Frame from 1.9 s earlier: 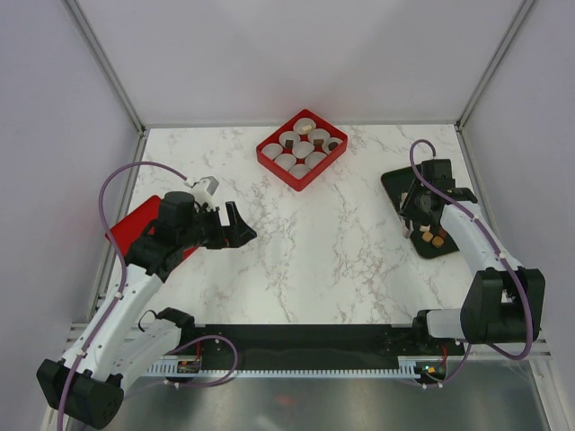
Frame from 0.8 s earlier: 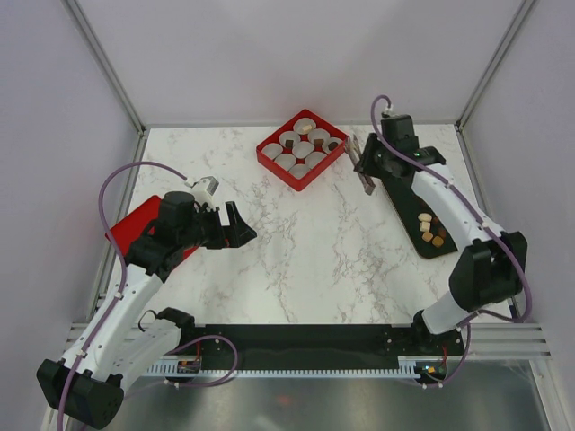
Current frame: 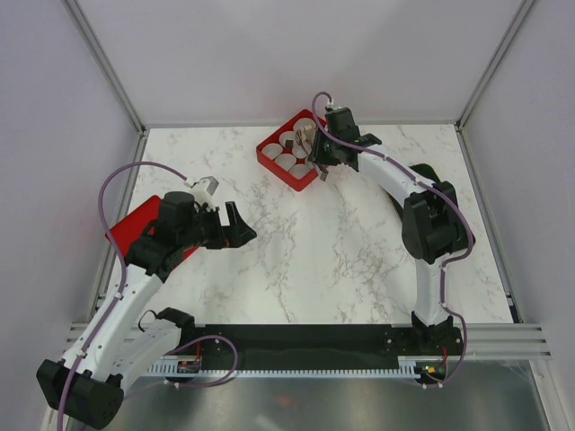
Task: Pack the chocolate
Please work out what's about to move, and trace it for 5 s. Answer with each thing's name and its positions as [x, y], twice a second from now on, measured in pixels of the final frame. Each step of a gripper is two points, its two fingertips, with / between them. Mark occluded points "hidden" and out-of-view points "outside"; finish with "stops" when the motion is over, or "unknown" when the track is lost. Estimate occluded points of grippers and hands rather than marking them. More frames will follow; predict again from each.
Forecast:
metal tongs: [312, 154] [313, 157] [314, 156] [335, 154] [414, 179] [426, 203] [426, 214] [422, 214] [408, 201] [370, 171] [329, 161]
round white chocolate: [303, 135] [303, 143] [303, 148] stops
brown chocolate: hidden hidden hidden hidden [429, 203] [429, 203] [429, 203] [427, 202] [409, 187] [366, 152] [321, 144]
robot's right gripper: [310, 159]/[317, 160] [310, 161]/[318, 162] [309, 160]/[319, 162] [320, 151]/[331, 152] [408, 185]/[420, 189] [422, 209]/[433, 216] [417, 213]/[427, 219] [413, 214]/[421, 220] [410, 212]/[416, 216] [386, 178]/[392, 182] [317, 162]/[323, 164]

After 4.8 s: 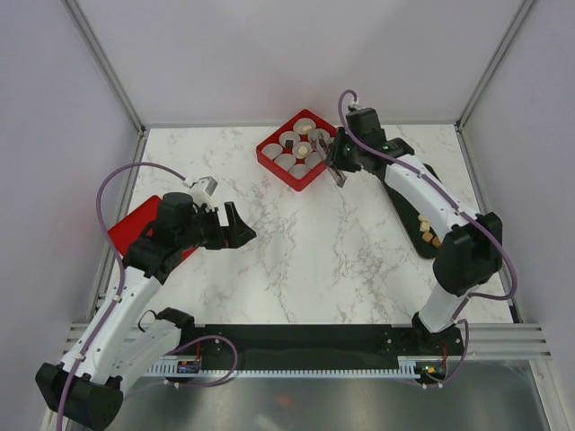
metal tongs: [330, 160] [326, 163] [323, 167] [338, 177] [381, 195] [423, 213] [442, 223] [441, 227] [441, 231] [412, 216] [360, 184]
brown chocolate: [322, 142] [319, 149] [316, 157] [314, 162] stops
robot's right gripper: [327, 163]/[334, 164] [318, 166]/[325, 167] [319, 170]/[327, 172] [319, 170]/[330, 171] [358, 161]/[369, 163] [418, 217]/[430, 222] [435, 229]/[446, 236] [433, 226]/[443, 232] [431, 233]/[441, 239] [431, 226]/[438, 230] [395, 188]/[401, 192]

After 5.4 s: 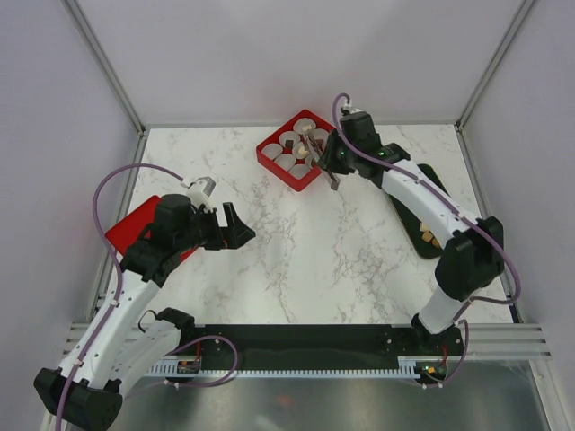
metal tongs: [321, 161] [292, 161] [286, 162] [285, 162] [295, 154] [371, 174] [422, 213] [429, 230] [429, 240] [424, 232] [420, 225]
square brown chocolate: [310, 139] [279, 142] [274, 144] [269, 151] stops
square white chocolate: [425, 226] hidden hidden hidden hidden [425, 226] [425, 226] hidden hidden hidden [413, 209]
robot's right gripper: [320, 164]/[326, 165] [290, 165]/[296, 166] [284, 166]/[291, 167] [283, 164]/[292, 165] [290, 161]/[300, 161] [367, 171]/[378, 173] [421, 221]/[432, 226] [423, 232]/[434, 238] [422, 239]/[432, 244] [418, 238]/[426, 242] [415, 226]/[422, 231]

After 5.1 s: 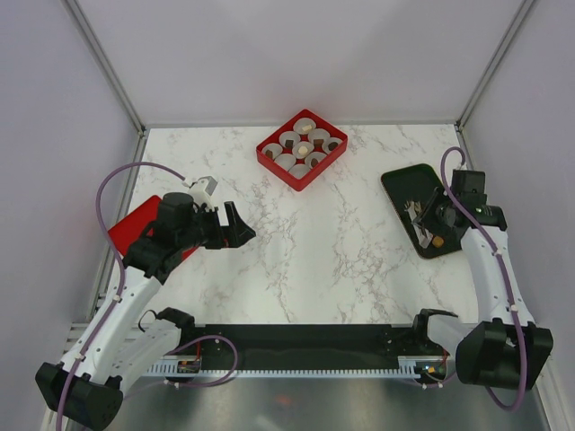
metal tongs: [419, 224] [357, 183] [314, 167] [299, 165] [298, 167] [297, 169] [312, 162] [371, 176] [420, 215] [434, 232] [440, 247]
square white chocolate: [413, 209] [346, 166] [303, 150] [288, 151] [288, 156] [288, 160] stops
robot's right gripper: [414, 222]/[421, 226] [363, 185]/[370, 188] [299, 166]/[305, 167] [297, 166]/[304, 167] [295, 168]/[304, 169] [294, 171]/[303, 172] [297, 163]/[306, 163] [379, 173]/[389, 176] [413, 217]/[423, 222] [426, 232]/[437, 238] [431, 247]/[441, 254]

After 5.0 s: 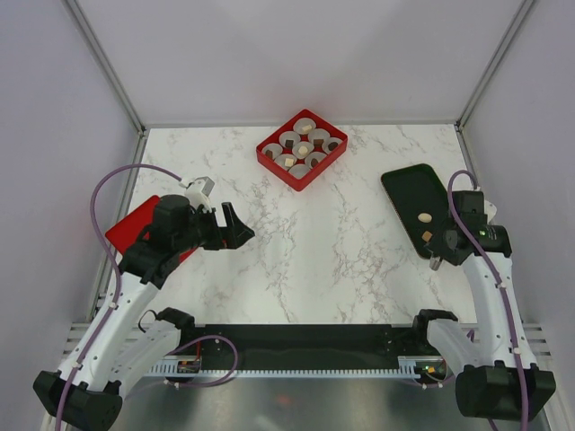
metal tongs: [440, 248] [438, 251] [435, 251] [431, 244] [431, 237] [424, 226] [400, 201] [332, 171] [310, 171] [310, 176] [310, 179]
round caramel chocolate: hidden hidden hidden hidden [429, 221] [421, 211] [395, 184] [322, 154] [303, 157] [301, 164] [300, 169]
robot's right gripper: [431, 248]/[441, 255] [429, 254]/[440, 261] [426, 249]/[436, 256] [425, 243]/[433, 248] [425, 235]/[433, 240] [419, 226]/[427, 231] [402, 202]/[409, 206] [329, 170]/[336, 173] [308, 174]/[315, 176] [307, 177]/[315, 179] [307, 180]/[316, 181]

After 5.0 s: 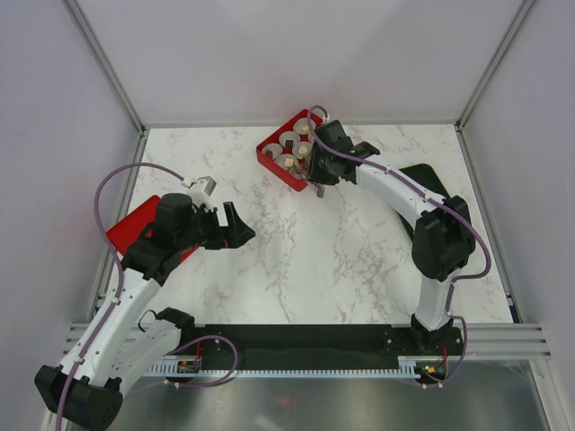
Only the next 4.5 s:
metal tongs: [310, 179] [310, 179] [323, 175] [336, 190] [347, 219] [340, 241] stops
robot's left gripper: [228, 232]/[253, 232] [228, 232]/[253, 232] [228, 232]/[253, 232] [228, 233]/[253, 232] [226, 232]/[252, 231] [227, 232]/[252, 231] [226, 233]/[252, 231] [220, 227]/[248, 221] [192, 235]/[213, 224] [192, 240]/[205, 232]
robot's right gripper: [307, 180]/[316, 181] [308, 179]/[318, 181] [311, 168]/[321, 170] [339, 199]/[350, 200] [342, 225]/[355, 226] [331, 244]/[349, 248] [325, 250]/[350, 254] [329, 244]/[357, 244] [335, 239]/[362, 237] [341, 240]/[369, 238]

